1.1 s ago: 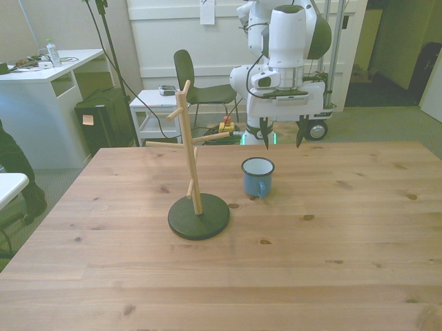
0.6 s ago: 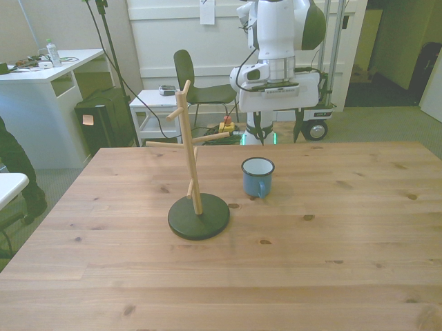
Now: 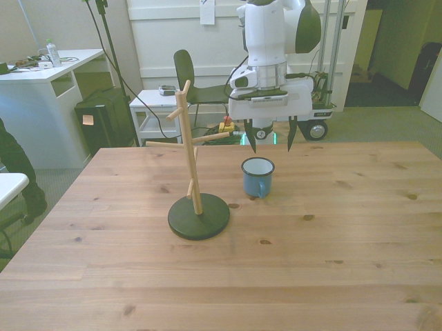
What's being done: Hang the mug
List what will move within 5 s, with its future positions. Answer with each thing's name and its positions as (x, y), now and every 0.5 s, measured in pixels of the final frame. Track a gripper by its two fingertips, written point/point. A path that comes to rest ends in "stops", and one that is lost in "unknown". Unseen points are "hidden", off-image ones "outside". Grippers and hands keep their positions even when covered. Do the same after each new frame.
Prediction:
blue enamel mug: (258, 177) (258, 177) (258, 177) (257, 177) (254, 176) (247, 171) (248, 166) (246, 153) (248, 133) (250, 126) (244, 127)
gripper: (256, 151)/(286, 150) (252, 158)/(281, 157) (250, 170)/(279, 170) (251, 171)/(279, 172) (255, 171)/(274, 172) (261, 169)/(263, 170) (258, 158)/(258, 158) (257, 147)/(258, 147) (260, 123)/(260, 123) (264, 117)/(264, 117) (259, 120)/(259, 120)

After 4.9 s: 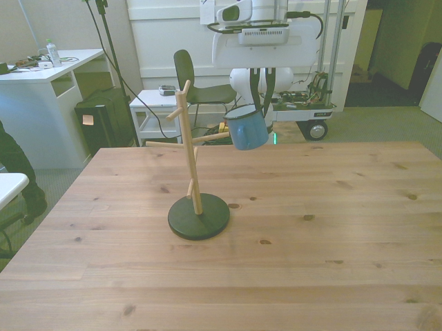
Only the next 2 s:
blue enamel mug: (247, 127) (236, 129) (224, 129) (217, 141) (215, 161)
gripper: (260, 118)/(260, 118) (249, 121)/(250, 121) (232, 120)/(233, 120) (230, 119)/(230, 119) (224, 118)/(234, 118)

